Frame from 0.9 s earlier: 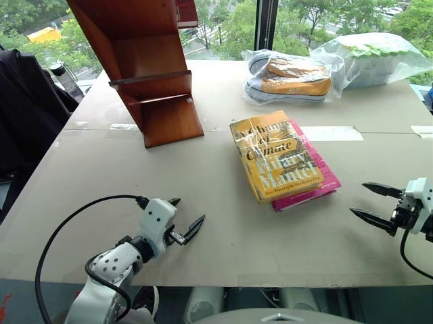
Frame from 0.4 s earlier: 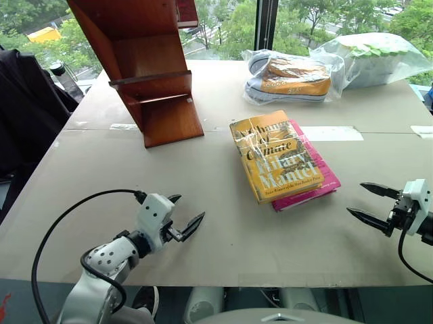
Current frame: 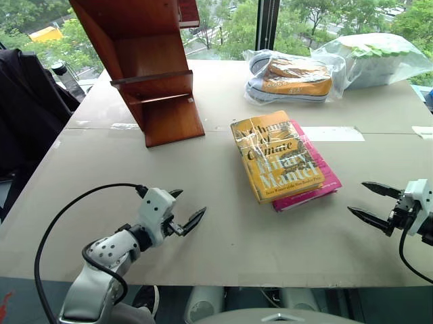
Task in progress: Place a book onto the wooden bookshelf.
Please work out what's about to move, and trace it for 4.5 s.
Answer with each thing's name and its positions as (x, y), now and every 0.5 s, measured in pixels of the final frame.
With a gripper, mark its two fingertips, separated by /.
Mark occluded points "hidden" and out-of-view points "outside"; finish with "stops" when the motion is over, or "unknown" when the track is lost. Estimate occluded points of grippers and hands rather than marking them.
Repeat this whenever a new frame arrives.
yellow book: (275, 155) (275, 155) (277, 156) (270, 113) (250, 46) (206, 24) (172, 45) (159, 56) (163, 59) (163, 62)
left gripper: (183, 190)/(206, 207) (220, 182)/(238, 182) (252, 176)/(265, 167) (250, 149)/(259, 143) (208, 67)/(214, 76) (156, 26)/(160, 43) (130, 40)/(133, 57) (125, 62)/(133, 79) (144, 101)/(166, 118) (177, 157)/(208, 169)
right gripper: (361, 183)/(347, 207) (355, 172)/(342, 202) (357, 168)/(342, 200) (353, 150)/(338, 183) (343, 122)/(326, 151) (335, 97)/(318, 124) (332, 91)/(316, 118) (333, 100)/(317, 125) (339, 122)/(323, 143) (350, 152)/(332, 170)

